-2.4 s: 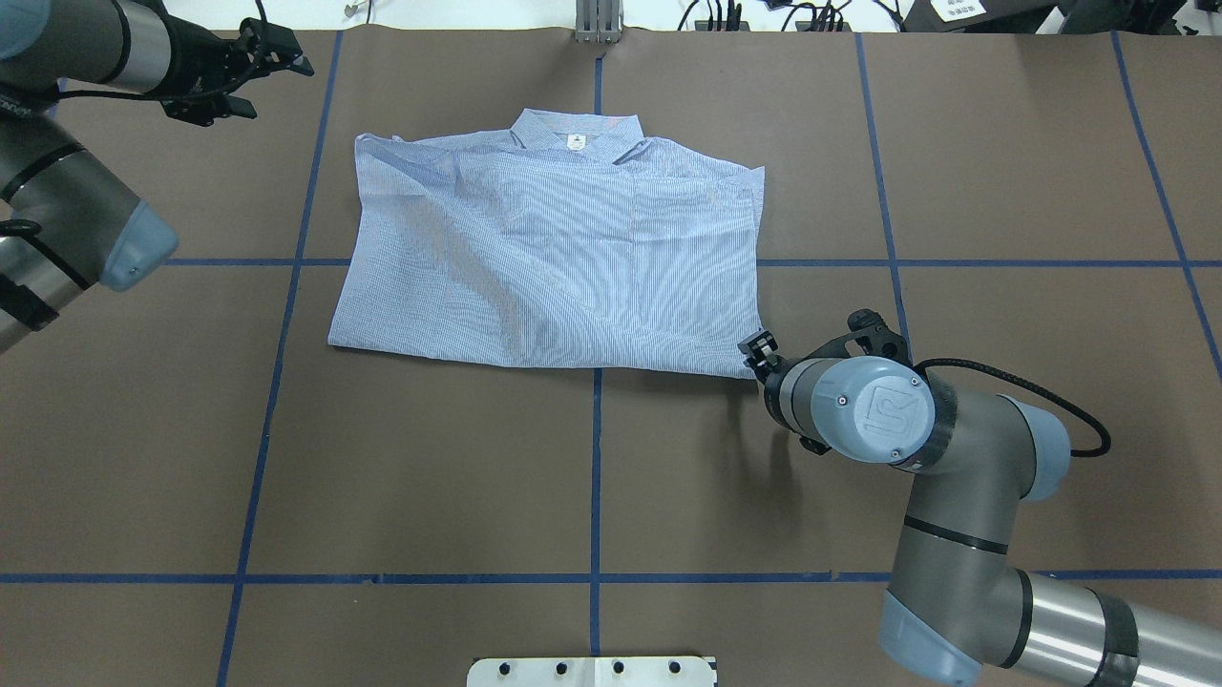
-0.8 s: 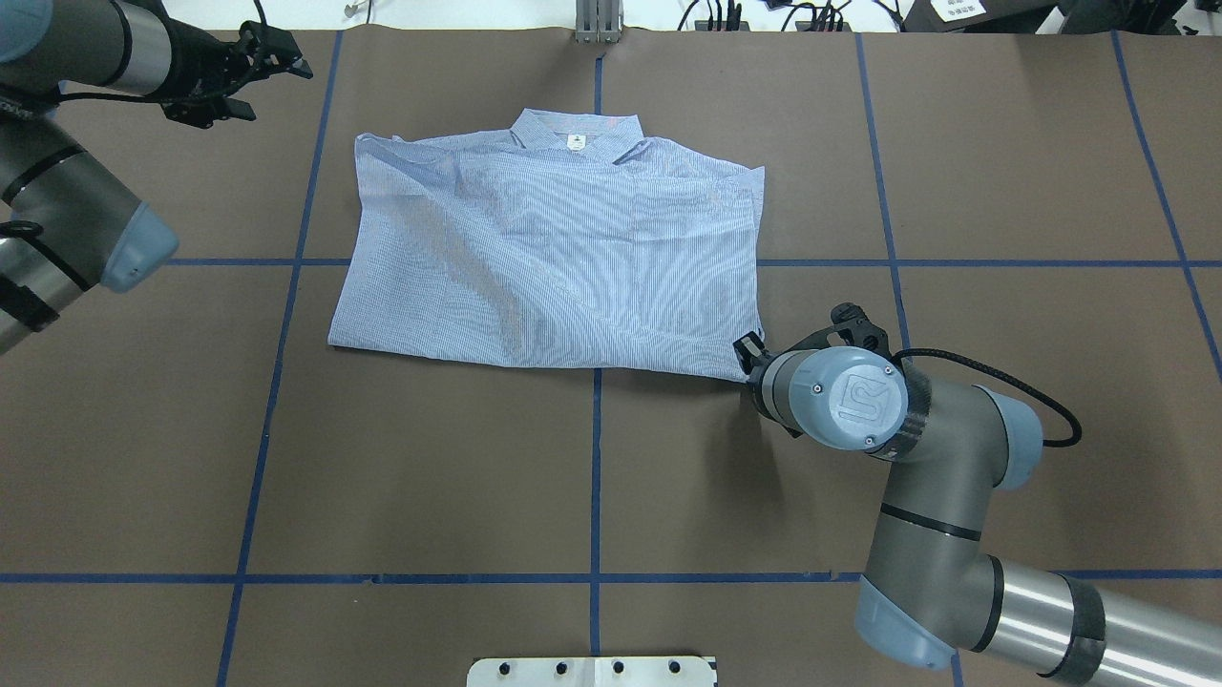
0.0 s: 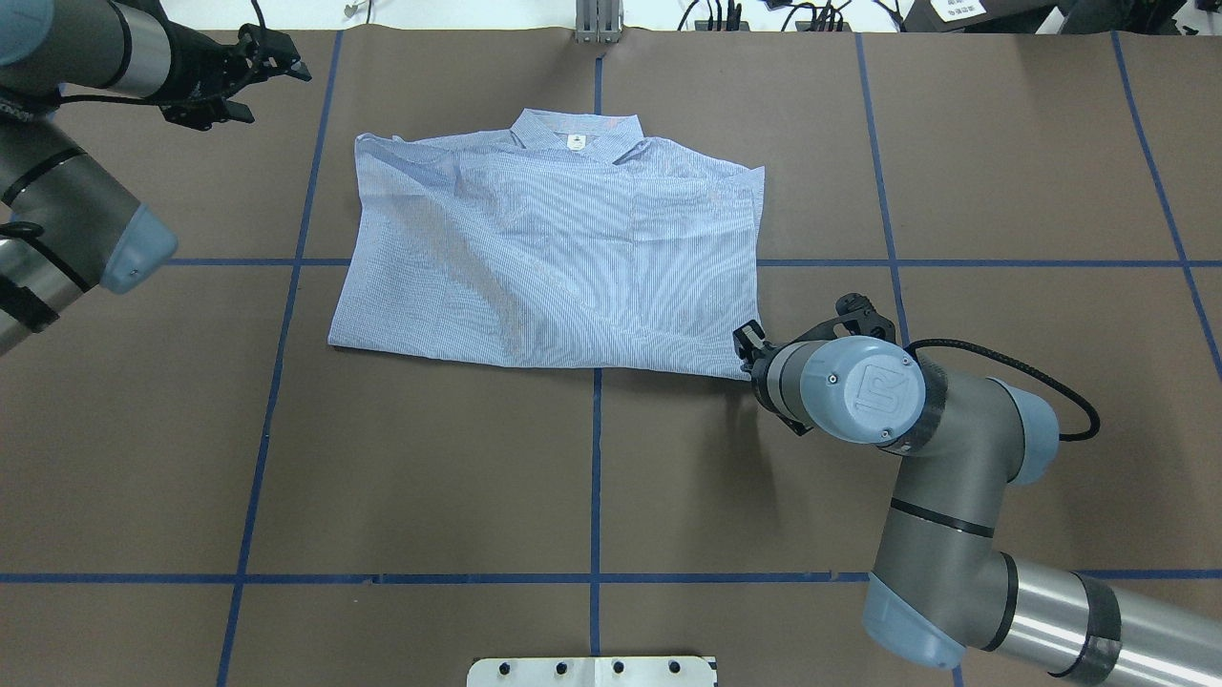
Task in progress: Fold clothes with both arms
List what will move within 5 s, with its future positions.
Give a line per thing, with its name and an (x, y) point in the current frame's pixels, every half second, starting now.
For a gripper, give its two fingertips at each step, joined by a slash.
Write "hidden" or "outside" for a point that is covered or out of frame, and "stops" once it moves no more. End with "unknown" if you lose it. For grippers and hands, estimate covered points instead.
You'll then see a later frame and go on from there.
light blue striped shirt: (556, 248) (556, 248) (556, 248) (556, 248) (562, 258) (586, 297) (635, 390) (649, 427) stops
robot's left gripper: (251, 114)/(304, 77) (251, 114)/(304, 76) (251, 114)/(304, 76) (251, 115)/(303, 77) (251, 115)/(303, 77) (252, 113)/(305, 75) (276, 127)/(326, 85) (314, 260)/(364, 215) (360, 401)/(410, 358) (388, 417)/(437, 378) (401, 412)/(438, 382)
robot's right gripper: (753, 373)/(757, 379) (745, 344)/(769, 396) (744, 348)/(766, 397) (738, 352)/(754, 389) (744, 369)/(745, 370) (762, 447)/(763, 448) (777, 623)/(780, 625) (773, 645)/outside (722, 442)/(772, 516) (721, 410)/(772, 480) (723, 409)/(773, 479)

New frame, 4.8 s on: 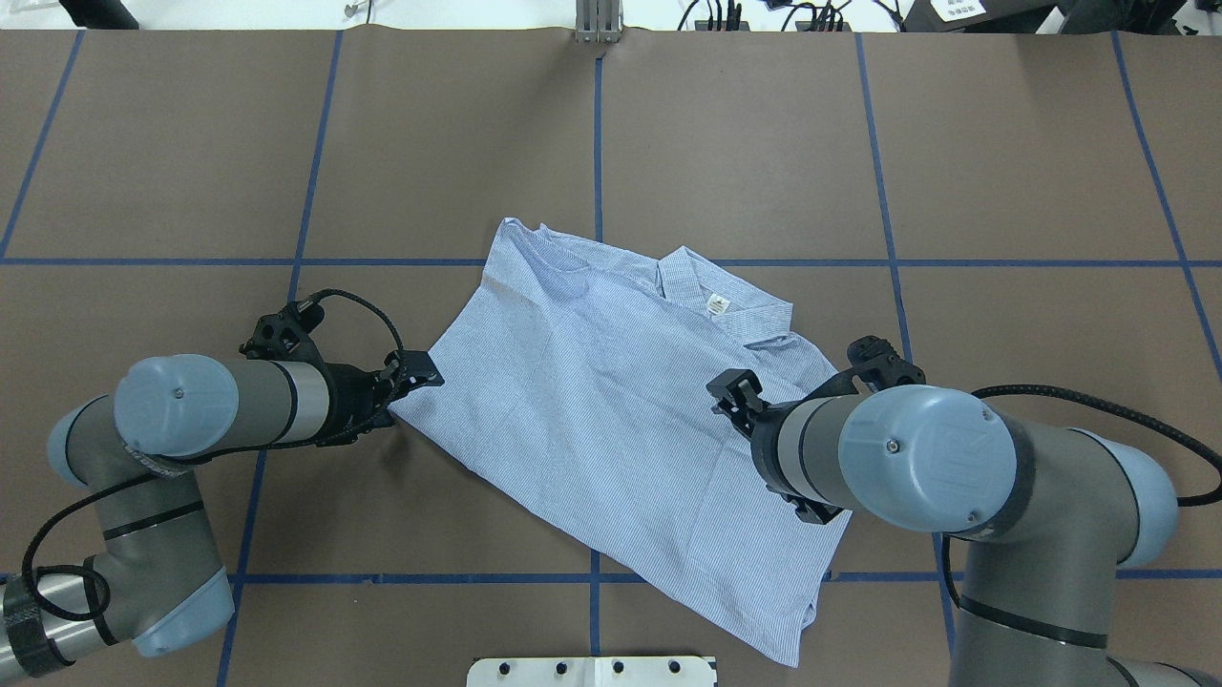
light blue striped shirt: (649, 427) (649, 427) (628, 398) (603, 365) (588, 350) stops
robot's left gripper: (393, 416)/(439, 379) (415, 400)/(428, 390) (406, 335)/(407, 335) (429, 187)/(429, 187) (433, 146)/(461, 129) (379, 150)/(435, 112) (370, 153)/(427, 114) stops
robot's right gripper: (722, 409)/(772, 479) (725, 410)/(775, 480) (724, 410)/(774, 479) (725, 406)/(775, 476) (710, 415)/(758, 482) (697, 440)/(743, 498) (686, 453)/(727, 503) (691, 469)/(718, 502) (713, 488)/(713, 488) (700, 475)/(732, 511) (692, 478)/(737, 527)

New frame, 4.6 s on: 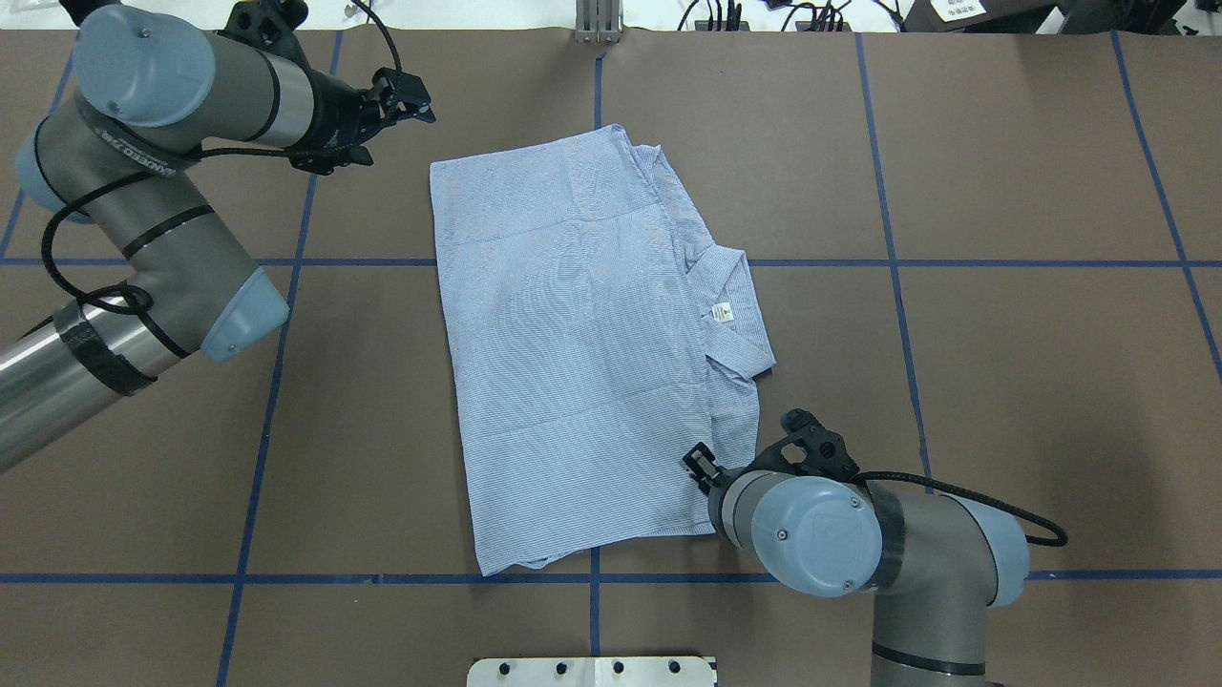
robot's left gripper: (370, 156)/(428, 117) (370, 155)/(427, 117) (369, 153)/(426, 115) (369, 154)/(426, 115) (368, 155)/(425, 116) (364, 158)/(421, 120) (342, 170)/(399, 132) (332, 174)/(389, 136) stops
robot's right gripper: (696, 475)/(736, 519) (696, 483)/(729, 520) (704, 495)/(714, 505) (715, 502)/(715, 502) (727, 503)/(727, 503) (729, 510)/(734, 513) (697, 504)/(745, 523) (680, 501)/(739, 520) (685, 499)/(720, 510) stops

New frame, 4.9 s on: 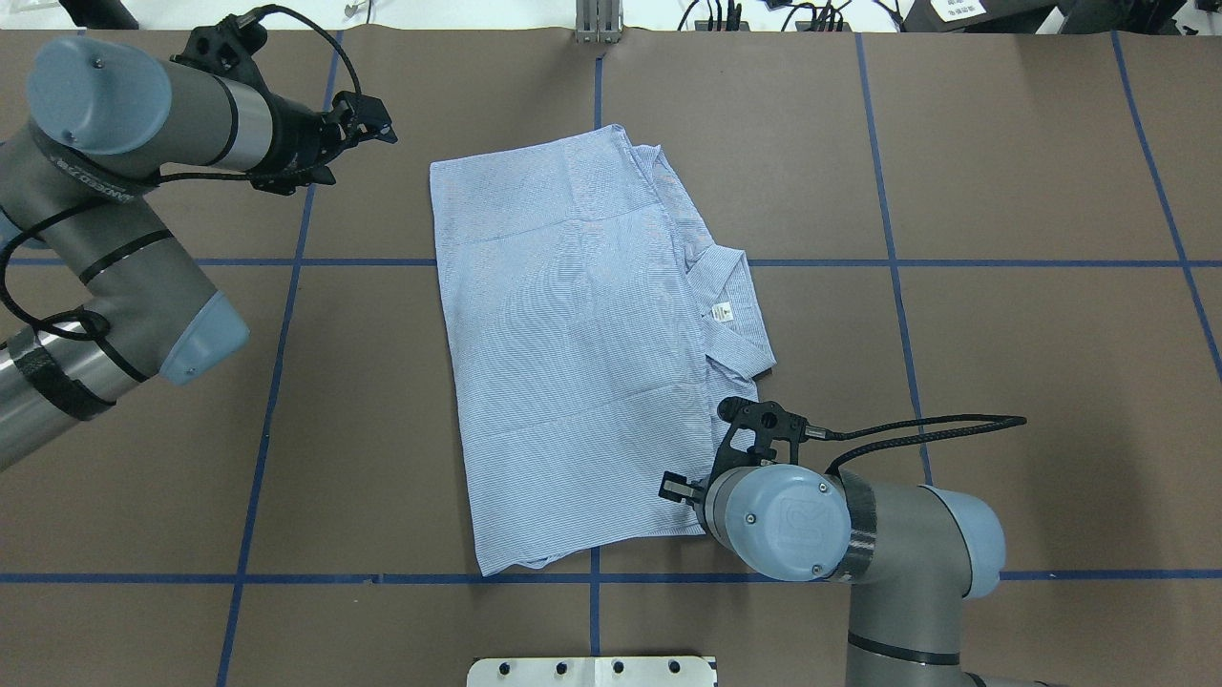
light blue striped shirt: (586, 349) (586, 349) (586, 349) (588, 349) (597, 355) (610, 369) (618, 377) stops
robot's right gripper: (693, 493)/(726, 504) (702, 495)/(726, 503) (715, 499)/(715, 499) (725, 499)/(725, 499) (748, 502)/(748, 502) (782, 511)/(782, 511) (797, 515)/(798, 515) (762, 503)/(823, 526) (746, 488)/(808, 534) (760, 487)/(817, 538) (766, 488)/(821, 539)

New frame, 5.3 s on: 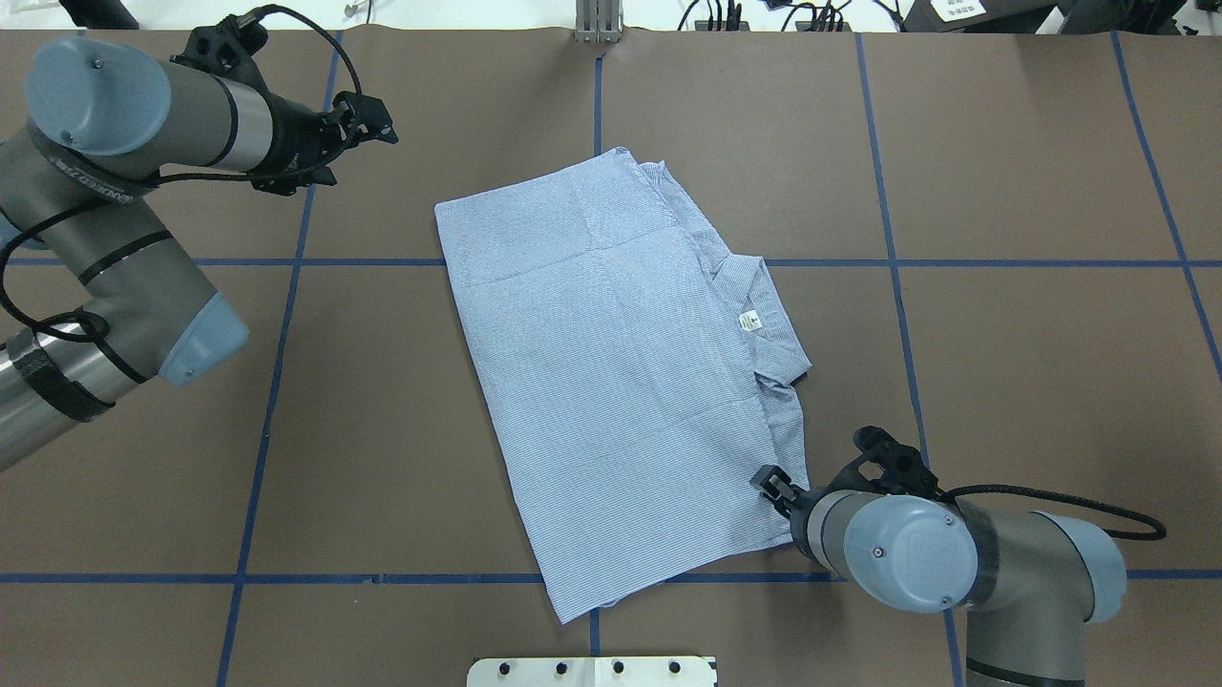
light blue striped shirt: (619, 378) (619, 378) (619, 382) (626, 399) (622, 414) stops
robot's left gripper: (334, 176)/(391, 138) (335, 175)/(391, 137) (336, 174)/(392, 136) (343, 231)/(398, 188) (380, 433)/(435, 385) (423, 572)/(480, 530) (448, 636)/(501, 603) (461, 646)/(505, 620) (465, 644)/(504, 620) (476, 635)/(499, 621) (493, 617)/(494, 616)
robot's right gripper: (770, 493)/(816, 536) (778, 506)/(798, 524) (783, 520)/(785, 522) (763, 564)/(765, 566) (728, 604)/(730, 605) (728, 597)/(730, 599) stops

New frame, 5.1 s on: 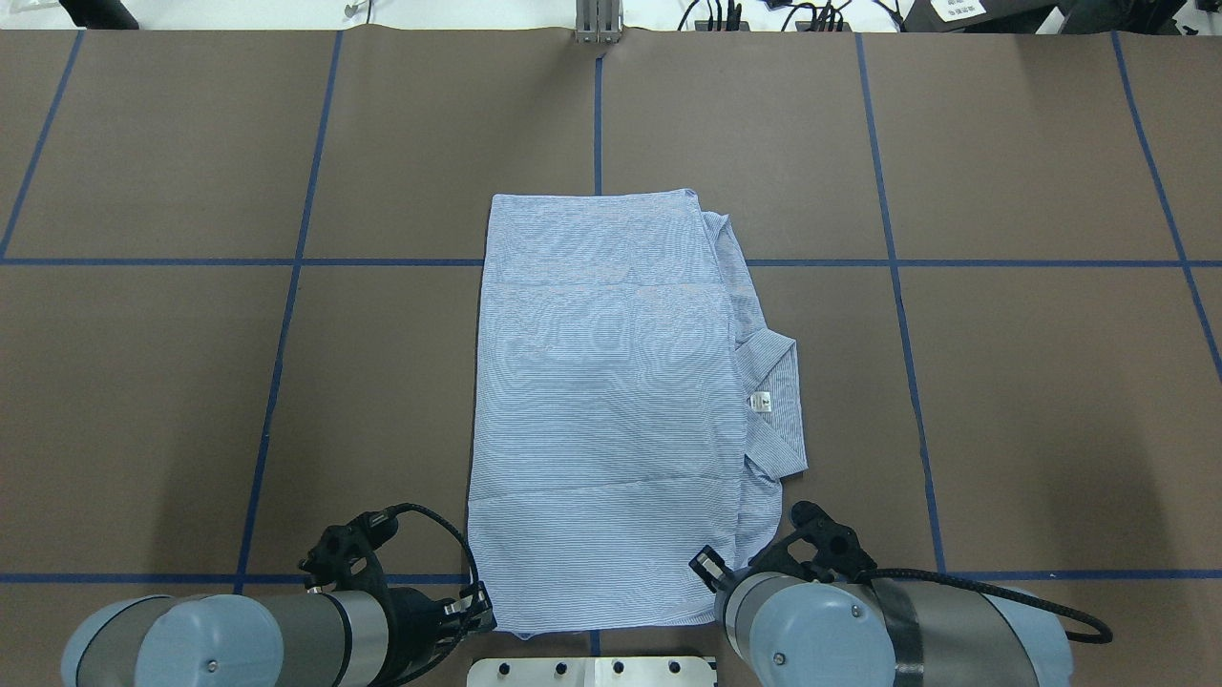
light blue striped shirt: (622, 414) (622, 376) (624, 337) (625, 303) (623, 274) (622, 257) stops
robot's left gripper: (494, 614)/(495, 613) (499, 522)/(500, 521) (511, 351)/(511, 351) (494, 226)/(494, 226) (507, 182)/(507, 181) (519, 176)/(520, 176) (499, 168)/(512, 157) (451, 144)/(491, 113) (312, 144)/(358, 130) (85, 137)/(135, 149) outside
robot's right gripper: (726, 584)/(728, 585) (730, 485)/(732, 487) (737, 367)/(739, 369) (728, 289)/(730, 291) (725, 250)/(727, 252) (729, 243)/(731, 244) (712, 198)/(738, 218) (720, 150)/(776, 189) (801, 164)/(866, 192) (961, 179)/(1033, 194) (1137, 219)/(1212, 221)

